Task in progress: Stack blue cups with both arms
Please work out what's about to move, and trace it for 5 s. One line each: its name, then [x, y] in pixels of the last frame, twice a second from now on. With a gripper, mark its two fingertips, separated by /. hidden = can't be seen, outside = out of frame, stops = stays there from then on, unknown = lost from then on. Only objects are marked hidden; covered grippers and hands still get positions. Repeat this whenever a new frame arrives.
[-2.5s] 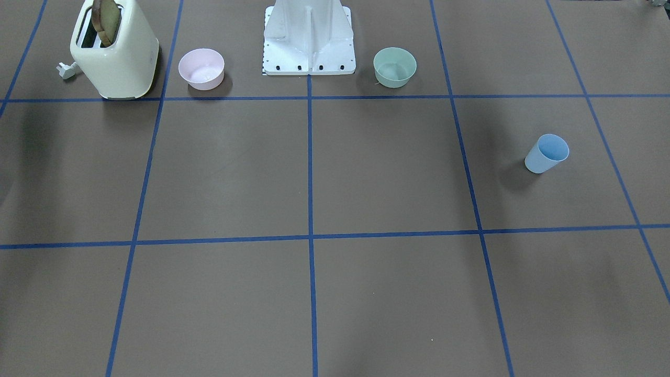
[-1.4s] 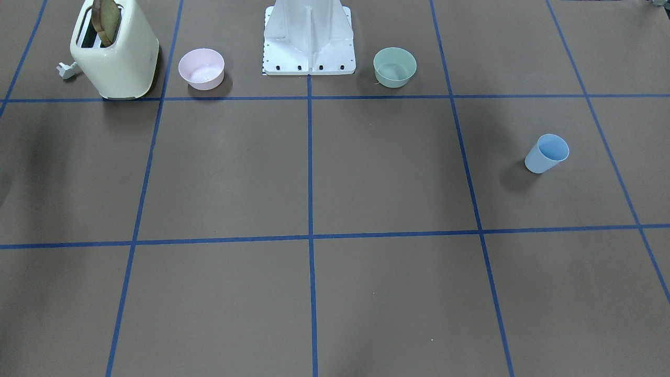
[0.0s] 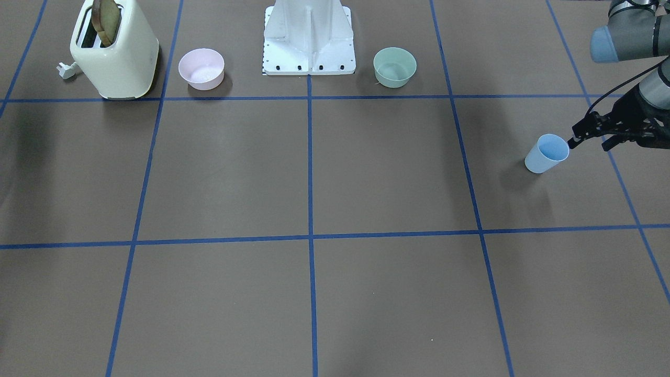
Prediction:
light blue cup: [546, 154] [546, 153] [545, 152] [543, 149] [537, 140] [520, 135] [474, 142] [431, 142] [391, 138] [353, 135] [340, 142]
robot's left gripper: [601, 149]/[570, 147] [588, 144]/[558, 141] [575, 145]/[549, 143] [563, 153]/[553, 152] [549, 143]/[548, 143] [542, 135]/[541, 135] [500, 143]/[499, 143] [424, 138]/[423, 138] [389, 133]/[388, 133] [366, 130]/[365, 130] [349, 134]/[348, 135]

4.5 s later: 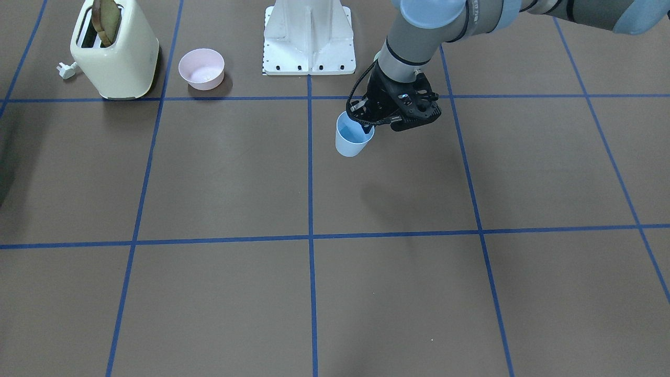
light blue cup: [354, 134] [341, 141] [329, 148] [316, 155] [312, 158] stops
light blue cup: hidden hidden hidden [0, 214] [1, 214] [25, 193] [74, 174] [149, 161] [223, 148] [281, 139] [302, 137]
robot's left gripper: [367, 130]/[366, 130] [350, 134]/[349, 134] [336, 145]/[335, 145] [329, 150]/[328, 150] [326, 152]/[325, 152] [326, 153]/[323, 154] [326, 153]/[320, 154] [332, 147]/[317, 150] [375, 147]/[351, 148] [440, 160]/[410, 158] [481, 168]/[450, 163]
robot's right gripper: outside outside outside outside outside outside [46, 174]/[44, 175] [125, 160]/[124, 161] [212, 148]/[210, 148] [263, 140]/[262, 141] [286, 136]/[285, 137]

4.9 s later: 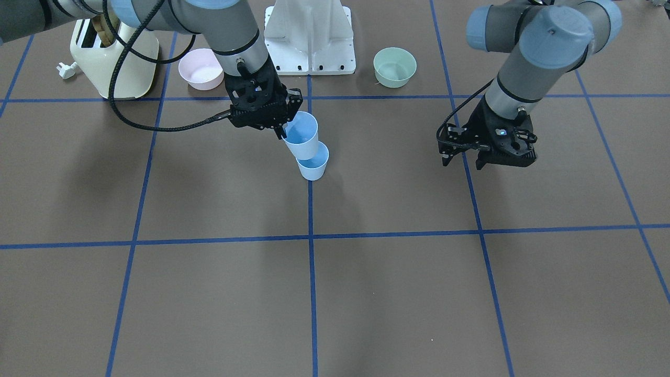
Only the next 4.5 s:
light blue cup: [301, 136] [305, 138] [308, 140] [310, 143] [310, 149] [311, 154] stops
robot's left gripper: [476, 167]/[445, 163] [484, 168]/[454, 164] [485, 168]/[455, 164] [485, 168]/[454, 164] [488, 169]/[457, 164] [522, 173]/[490, 167] [602, 176]/[561, 168] outside/[635, 169] outside outside
robot's right gripper: [282, 136]/[281, 137] [292, 137]/[291, 137] [292, 140]/[290, 140] [292, 141]/[291, 141] [298, 141]/[273, 148] [259, 167]/[213, 178] [153, 203]/[101, 212] [30, 187]/outside outside outside

